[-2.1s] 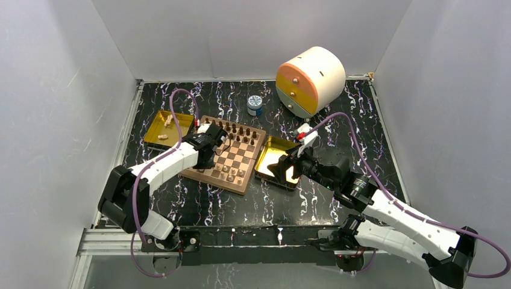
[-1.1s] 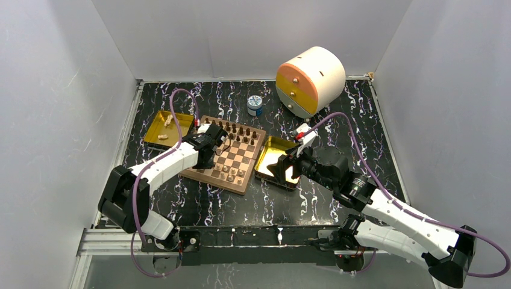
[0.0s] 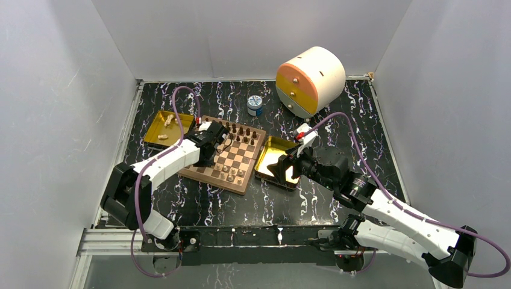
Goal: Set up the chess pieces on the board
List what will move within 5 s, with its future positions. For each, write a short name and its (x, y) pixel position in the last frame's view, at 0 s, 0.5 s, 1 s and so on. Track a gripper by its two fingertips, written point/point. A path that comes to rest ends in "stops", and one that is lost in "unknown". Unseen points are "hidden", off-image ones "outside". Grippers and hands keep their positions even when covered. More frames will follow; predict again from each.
robot's left gripper: (199, 164)/(201, 164) (193, 159)/(197, 159) (179, 147)/(183, 146) (182, 149)/(187, 148) (184, 154)/(188, 154) (186, 154)/(189, 154) (195, 147)/(198, 146) (219, 152)/(221, 152) (238, 165)/(240, 165) (240, 166)/(242, 166) (237, 156)/(239, 156)
robot's right gripper: (267, 165)/(285, 151) (267, 165)/(285, 151) (269, 164)/(287, 150) (270, 164)/(288, 149) (269, 164)/(287, 150) (268, 163)/(287, 149) (263, 161)/(278, 146) (251, 167)/(258, 147) (246, 165)/(246, 151) (241, 164)/(240, 157) (236, 157)/(237, 155)

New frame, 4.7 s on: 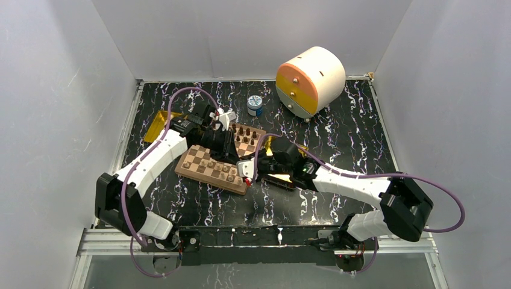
robot's left gripper: (240, 164)/(241, 164) (237, 154)/(239, 154) (235, 152)/(237, 152) (218, 151)/(220, 150) (201, 159)/(203, 159) (200, 167)/(202, 167) stops
robot's right gripper: (240, 164)/(239, 158) (236, 155)/(237, 153) (235, 159)/(237, 152) (243, 168)/(254, 144) (254, 171)/(267, 149) (258, 173)/(270, 151) stops

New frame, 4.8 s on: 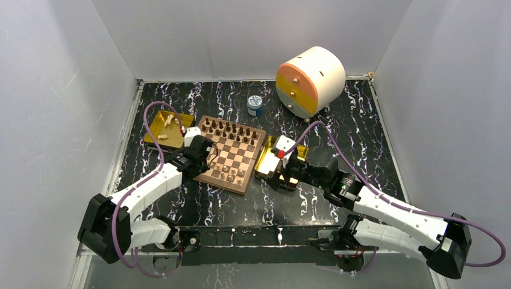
robot's left gripper: (198, 165)/(200, 165) (198, 165)/(200, 165) (196, 163)/(202, 162) (201, 149)/(210, 147) (173, 130)/(179, 128) (162, 125)/(169, 123) (166, 127)/(173, 127) (166, 125)/(173, 125) stops
robot's right gripper: (258, 173)/(270, 151) (258, 174)/(270, 151) (258, 174)/(270, 152) (258, 170)/(273, 152) (260, 169)/(276, 151) (261, 169)/(277, 150) (260, 169)/(276, 150) (260, 169)/(275, 149) (260, 167)/(276, 147) (261, 166)/(276, 146) (263, 162)/(280, 144)

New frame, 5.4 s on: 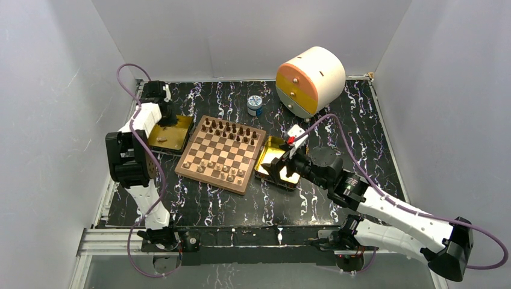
light wooden chess piece: hidden (183, 105) (224, 125) (239, 141) (241, 146) (239, 143) (239, 141) (239, 139) (239, 139) (239, 140) (233, 142)
robot's left gripper: (171, 125)/(174, 124) (182, 112)/(185, 111) (227, 133)/(230, 132) (235, 147)/(237, 147) (238, 150)/(240, 149) (236, 144)/(238, 144) (235, 136)/(240, 136) (234, 136)/(239, 135) (233, 137)/(238, 136) (234, 138)/(237, 138) (232, 140)/(234, 140)
robot's right gripper: (261, 163)/(279, 146) (258, 163)/(273, 144) (251, 160)/(261, 136) (243, 152)/(244, 136) (239, 151)/(239, 142) (237, 146)/(238, 142) (236, 146)/(238, 141) (237, 143)/(238, 139) (237, 142)/(239, 138) (237, 142)/(239, 138) (239, 156)/(249, 138)

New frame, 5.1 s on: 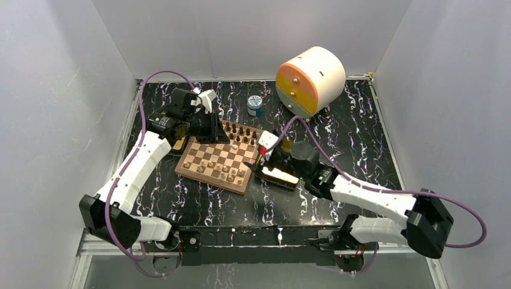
light wooden chess piece: (232, 143) hidden hidden (212, 164) hidden hidden hidden hidden hidden hidden hidden
robot's left gripper: (227, 141)/(230, 141) (206, 148)/(209, 148) (205, 158)/(208, 158) (205, 164)/(207, 165) stops
robot's right gripper: (244, 161)/(256, 139) (252, 168)/(266, 148) (254, 169)/(268, 149) stops

